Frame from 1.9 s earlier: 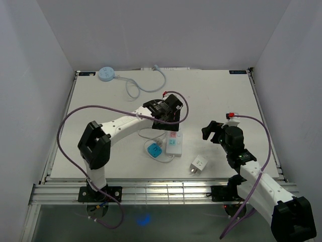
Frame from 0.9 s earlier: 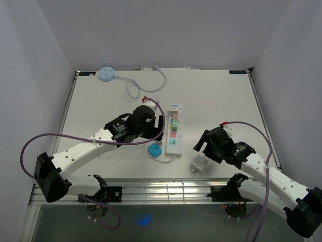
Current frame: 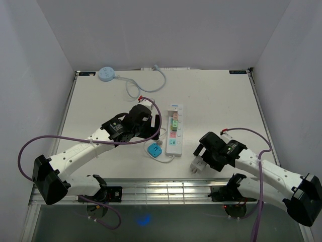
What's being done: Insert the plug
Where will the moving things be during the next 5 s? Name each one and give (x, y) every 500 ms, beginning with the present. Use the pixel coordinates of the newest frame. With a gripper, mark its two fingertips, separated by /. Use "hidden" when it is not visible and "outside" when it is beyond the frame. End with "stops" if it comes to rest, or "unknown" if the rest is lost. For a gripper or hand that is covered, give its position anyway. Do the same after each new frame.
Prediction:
white cube adapter: (199, 164) (197, 158) (196, 152) (193, 135) (193, 135) (191, 136) (188, 137) (181, 140) (176, 144) (176, 142) (177, 141)
robot's left gripper: (142, 129)/(159, 133) (148, 132)/(164, 136) (162, 134)/(175, 139) (176, 136)/(188, 141) (179, 133)/(191, 139) (181, 130)/(192, 135) (182, 132)/(190, 135) (172, 135)/(177, 138) (170, 138)/(174, 143) (171, 136)/(174, 141) (172, 135)/(175, 140)
robot's right gripper: (196, 155)/(210, 165) (196, 154)/(206, 161) (194, 143)/(204, 150) (192, 126)/(201, 135) (191, 126)/(199, 134) (187, 125)/(196, 133) (187, 125)/(196, 133) (191, 118)/(204, 124) (181, 127)/(187, 124) (180, 140)/(183, 136) (180, 141)/(182, 138)

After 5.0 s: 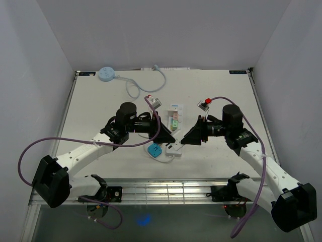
white cube adapter: (177, 141) (177, 140) (178, 139) (190, 132) (196, 127) (197, 126) (197, 127) (195, 127) (190, 131) (183, 138) (181, 139)
robot's left gripper: (173, 135)/(175, 140) (171, 133)/(176, 138) (165, 126)/(174, 131) (156, 120)/(167, 124) (172, 115)/(182, 126) (187, 115)/(191, 131) (191, 117)/(194, 133) (193, 120)/(194, 131) (187, 130)/(188, 141) (183, 136)/(179, 146) (182, 136)/(178, 145)
robot's right gripper: (180, 141)/(182, 138) (180, 140)/(182, 136) (181, 139)/(185, 138) (192, 131)/(201, 136) (195, 122)/(206, 129) (196, 124)/(207, 130) (193, 124)/(205, 129) (192, 124)/(204, 128) (189, 122)/(206, 124) (181, 139)/(189, 128) (179, 142)/(183, 133)

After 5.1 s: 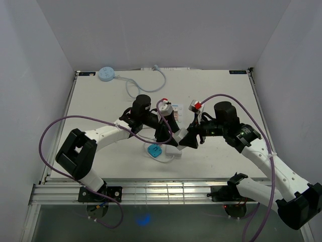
white cube adapter: (181, 139) (184, 137) (185, 137) (182, 139) (176, 138) (174, 139) (173, 140) (173, 141) (173, 141) (173, 142) hidden
robot's left gripper: (182, 135)/(178, 145) (178, 118)/(179, 133) (151, 110)/(164, 115) (139, 115)/(153, 115) (133, 117)/(148, 116) (130, 117)/(145, 116) stops
robot's right gripper: (179, 142)/(183, 133) (182, 137)/(189, 131) (180, 137)/(192, 136) (178, 135)/(190, 137) (171, 133)/(183, 136) (169, 135)/(181, 137) stops

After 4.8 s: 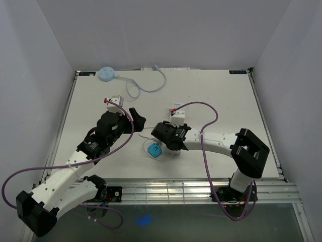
white rectangular power strip: (176, 129) (177, 127) (210, 121) (215, 119) stops
blue square plug adapter: (154, 150) (155, 149) (173, 139) (176, 138) stops
round light-blue power socket: (106, 74) (106, 74) (106, 74) (106, 74) (106, 74) (106, 74) (109, 77) (120, 88) (123, 98) (123, 103) (123, 105)
robot's left gripper: (129, 119)/(144, 118) (129, 120)/(144, 119) (127, 118)/(143, 117) (123, 111)/(140, 109) (122, 91)/(137, 85) (121, 91)/(134, 85) (131, 95)/(131, 95) (130, 101)/(130, 101) (134, 121)/(134, 121) (131, 131)/(131, 131) (131, 136)/(131, 136)
robot's right gripper: (168, 136)/(180, 137) (171, 134)/(182, 135) (203, 123)/(214, 127) (204, 129)/(220, 133) (201, 121)/(218, 123) (199, 121)/(216, 122) (192, 135)/(206, 134) (174, 152)/(186, 149) (160, 139)/(173, 136) (172, 132)/(187, 132) (168, 137)/(184, 138)

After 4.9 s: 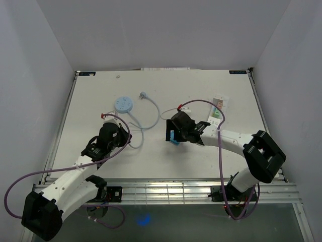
blue square plug adapter: (176, 138) (176, 138) (177, 138) (183, 140) (189, 132) (190, 129) (183, 123) (178, 121) (177, 121) stops
round light-blue power socket: (123, 105) (124, 107) (124, 108) (128, 117) (135, 128) (138, 132) stops
robot's left gripper: (131, 135)/(131, 135) (133, 138)/(133, 138) (137, 139)/(137, 139) (149, 151)/(149, 151) (168, 164)/(168, 164) (175, 158)/(190, 166) (169, 150)/(184, 158) (163, 134)/(177, 140) (165, 125)/(179, 132) (166, 122)/(178, 127) (169, 121)/(180, 125)
robot's right gripper: (167, 137)/(183, 137) (169, 134)/(184, 140) (172, 136)/(184, 141) (179, 137)/(190, 141) (185, 130)/(197, 133) (185, 130)/(198, 132) (177, 119)/(188, 124) (172, 119)/(182, 126) (172, 118)/(180, 126) (170, 116)/(178, 126) (169, 117)/(177, 126)

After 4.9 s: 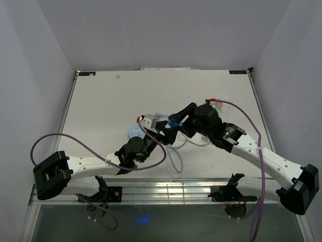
blue square plug adapter: (175, 120) (174, 120) (173, 119) (172, 119) (164, 117) (156, 116) (143, 117) (132, 122) (130, 127) (129, 129) (130, 130)
robot's left gripper: (168, 121)/(179, 126) (172, 119)/(180, 122) (173, 116)/(179, 117) (174, 115)/(178, 116) (173, 117)/(176, 118) (163, 120)/(166, 121) (145, 121)/(148, 121) (131, 122)/(134, 121) (129, 129)/(132, 128) stops
robot's right gripper: (170, 118)/(177, 127) (168, 118)/(175, 127) (168, 117)/(174, 127) (168, 116)/(174, 126) (169, 114)/(177, 127) (181, 108)/(189, 120) (186, 114)/(199, 122) (190, 120)/(205, 124) (192, 125)/(207, 129) stops

